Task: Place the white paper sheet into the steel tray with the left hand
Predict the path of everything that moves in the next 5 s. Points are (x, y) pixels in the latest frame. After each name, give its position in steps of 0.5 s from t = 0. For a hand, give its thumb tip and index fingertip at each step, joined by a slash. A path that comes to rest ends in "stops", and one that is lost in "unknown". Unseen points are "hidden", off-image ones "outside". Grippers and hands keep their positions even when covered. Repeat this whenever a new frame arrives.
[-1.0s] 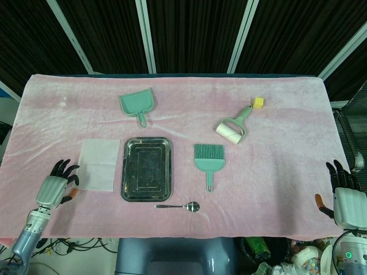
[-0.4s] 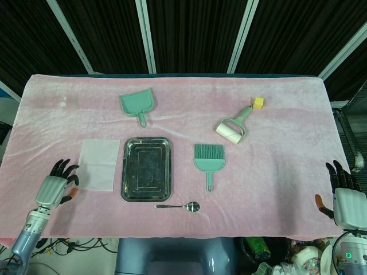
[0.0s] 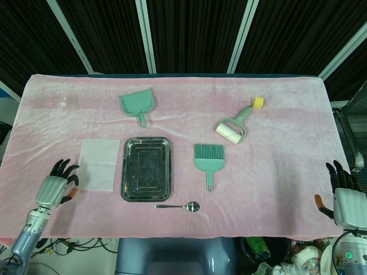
white paper sheet: (98, 164) (98, 164) (98, 160) (110, 149) (127, 156) (137, 147) (140, 149) (135, 166) (140, 167) (142, 167) (144, 169)
left robot hand: (76, 188)/(77, 184) (76, 187)/(77, 185) (74, 177)/(74, 174) (89, 149)/(89, 146) (110, 142)/(111, 140) (122, 130)/(123, 127) (120, 151)/(121, 149) (109, 180)/(111, 177) (116, 189)/(117, 186) (120, 190)/(121, 187) (125, 193)/(126, 190)

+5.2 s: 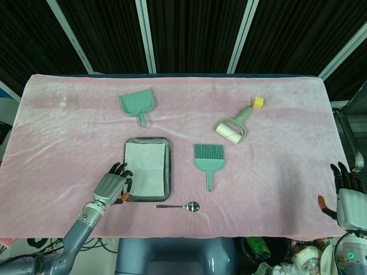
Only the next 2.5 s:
left robot hand: (127, 194)/(128, 191) (130, 193)/(131, 191) (131, 193)/(132, 190) (130, 195)/(134, 187) (131, 196)/(137, 182) (130, 196)/(138, 176)

